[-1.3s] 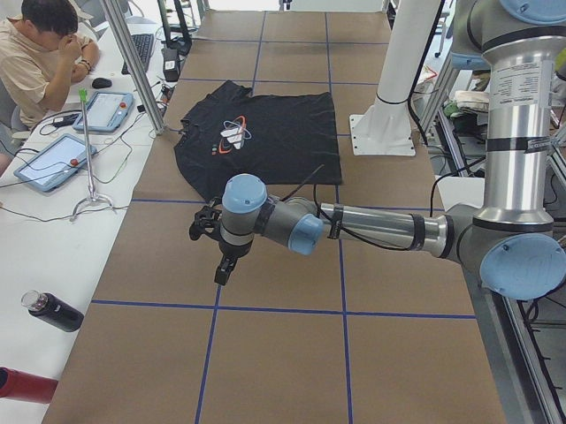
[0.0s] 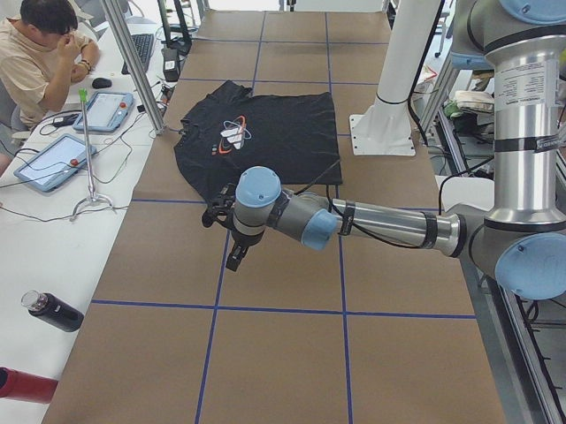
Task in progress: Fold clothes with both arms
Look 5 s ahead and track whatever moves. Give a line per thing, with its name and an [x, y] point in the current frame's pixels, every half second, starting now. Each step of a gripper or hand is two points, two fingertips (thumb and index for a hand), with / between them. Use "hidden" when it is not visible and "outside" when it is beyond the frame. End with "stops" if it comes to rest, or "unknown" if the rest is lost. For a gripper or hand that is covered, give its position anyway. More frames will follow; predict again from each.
human hand on the left: [67, 37]/[74, 34] [77, 51]/[85, 48] [87, 64]/[95, 62] [97, 78]/[106, 76] stops
robot's left gripper: [234, 264]/[249, 238] [231, 259]/[247, 234] [232, 255]/[248, 230] [230, 256]/[247, 232] [228, 254]/[245, 230] [228, 251]/[245, 227] [230, 248]/[247, 223] [230, 245]/[248, 221] stops
robot's right gripper: [293, 11]/[290, 5] [290, 19]/[287, 14] [263, 31]/[263, 26] [235, 53]/[239, 47] [227, 71]/[233, 65] [225, 79]/[229, 74] [226, 82]/[230, 77] [226, 82]/[229, 78] [227, 81]/[229, 79] [224, 80]/[224, 80] [217, 89]/[217, 89]

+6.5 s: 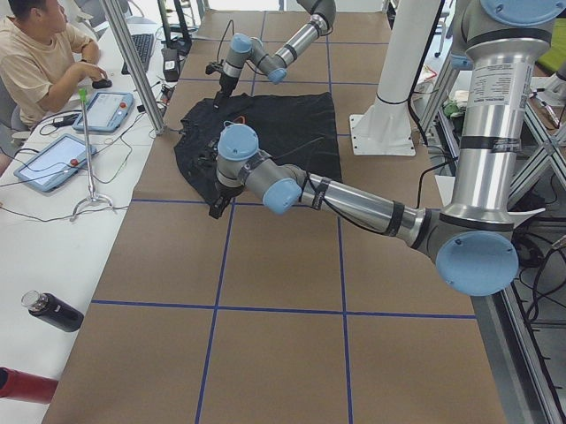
robot's left gripper: [221, 217]/[237, 194] [204, 198]/[218, 180] [202, 212]/[214, 196] [209, 209]/[216, 199] [209, 208]/[215, 198] [210, 207]/[215, 198] [212, 204]/[214, 200] [213, 186]/[213, 186] [215, 158]/[215, 158] [218, 145]/[218, 145] [218, 142]/[218, 140]
robot's right gripper: [216, 112]/[222, 107] [236, 98]/[241, 93] [254, 82]/[259, 79] stops

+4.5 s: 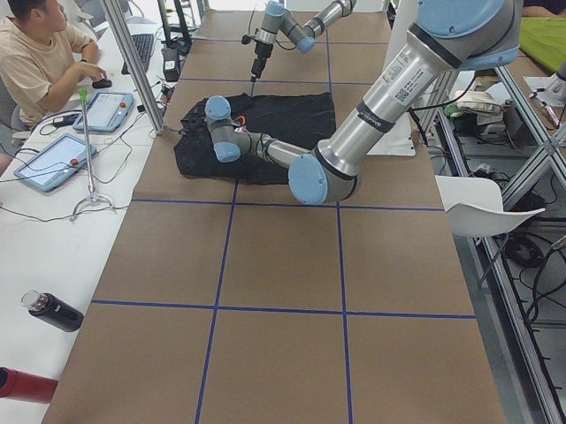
human hand on the left: [98, 79]/[107, 78] [98, 79]/[107, 78] [98, 79]/[106, 78] [98, 79]/[106, 78] [93, 73]/[100, 74] [87, 67]/[93, 70] [75, 64]/[81, 68] [60, 64]/[65, 68] [58, 68]/[63, 72] [62, 75]/[68, 78] [63, 76]/[70, 78]
robot's left gripper: [218, 145]/[218, 145] [218, 142]/[218, 140] [222, 144]/[225, 128] [241, 143]/[244, 125] [262, 149]/[264, 127] [264, 150]/[265, 128] stops
robot's right gripper: [254, 82]/[258, 78] [254, 82]/[259, 79] [255, 82]/[261, 78] [281, 86]/[291, 80] [313, 94]/[322, 88] [326, 93]/[334, 87] [328, 94]/[336, 88] [328, 97]/[335, 91] [326, 97]/[332, 93] [325, 96]/[329, 93] [325, 94]/[326, 93]

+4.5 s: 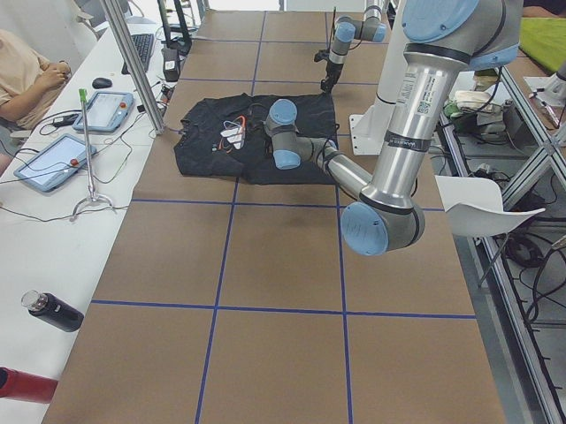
robot's left gripper: [266, 153]/[267, 132] [266, 153]/[267, 131] [281, 145]/[280, 123] [318, 159]/[314, 138] [334, 172]/[328, 153] [345, 179]/[339, 161] [348, 180]/[343, 169] [347, 182]/[343, 171] [347, 182]/[344, 174] [345, 178]/[345, 178] [348, 169]/[348, 169]
robot's right gripper: [325, 96]/[329, 93] [325, 94]/[326, 93] [326, 91]/[326, 91] [330, 90]/[330, 89] [332, 88]/[332, 88] [332, 88]/[333, 88] [332, 88]/[333, 88] [332, 88]/[332, 88] [332, 88]/[332, 88] [332, 88]/[332, 87] [335, 84]/[336, 84]

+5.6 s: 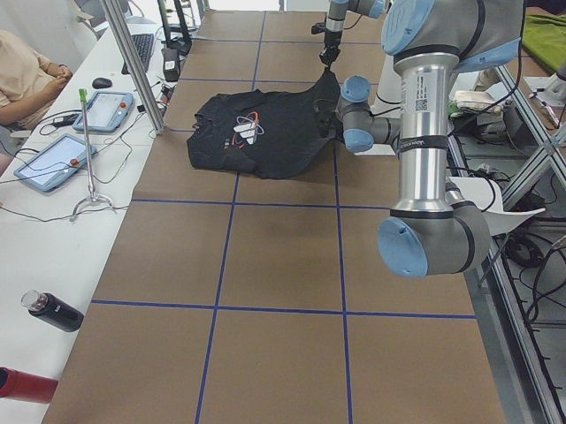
black printed T-shirt: [264, 131] [256, 132] [247, 134] [239, 135] stops
human hand on the left: [62, 79]/[69, 80] [43, 65]/[47, 64] [24, 51]/[24, 48] [5, 37]/[2, 32] [5, 36]/[1, 31] [17, 46]/[14, 41] [39, 63]/[41, 60] [61, 80]/[68, 80] stops
robot's left gripper: [343, 139]/[343, 139] [293, 131]/[293, 131] [250, 137]/[250, 137] [229, 146]/[229, 146] [216, 155]/[216, 155] [201, 162]/[201, 159] [194, 167]/[193, 159] [194, 162]/[194, 153] stops
robot's right gripper: [330, 73]/[330, 73] [299, 67]/[300, 67] [263, 62]/[264, 62] [244, 69]/[244, 68] [229, 79]/[230, 79] [223, 81]/[224, 81] [214, 82]/[225, 79] [239, 82]/[253, 78] [266, 88]/[277, 84] [270, 90]/[280, 88] [270, 93]/[280, 90]

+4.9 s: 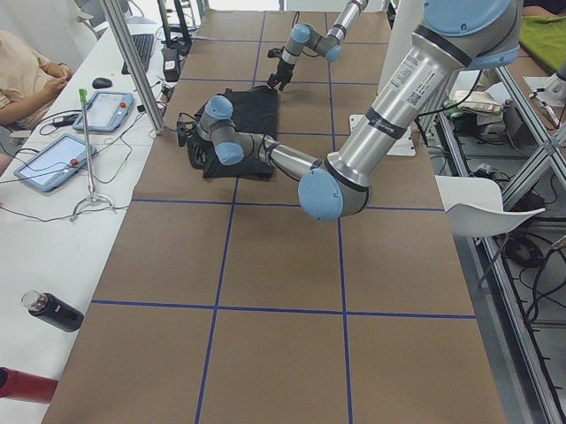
black printed T-shirt: [237, 133] [237, 133] [238, 132] [247, 127] [274, 116] [282, 116] [291, 116] stops
robot's left gripper: [197, 162]/[196, 153] [198, 163]/[197, 154] [198, 163]/[197, 154] [198, 161]/[197, 152] [204, 151]/[203, 142] [218, 140]/[217, 131] [239, 137]/[237, 127] [260, 152]/[258, 143] [271, 160]/[268, 151] [274, 163]/[271, 154] [275, 162]/[273, 154]
robot's right gripper: [270, 93]/[280, 90] [272, 94]/[277, 92] [273, 89]/[273, 89] [285, 75]/[285, 75] [321, 72]/[321, 72] [353, 81]/[353, 81] [337, 79]/[347, 74] [295, 69]/[310, 67] [278, 68]/[293, 67] [273, 70]/[288, 69] [272, 69]/[287, 68]

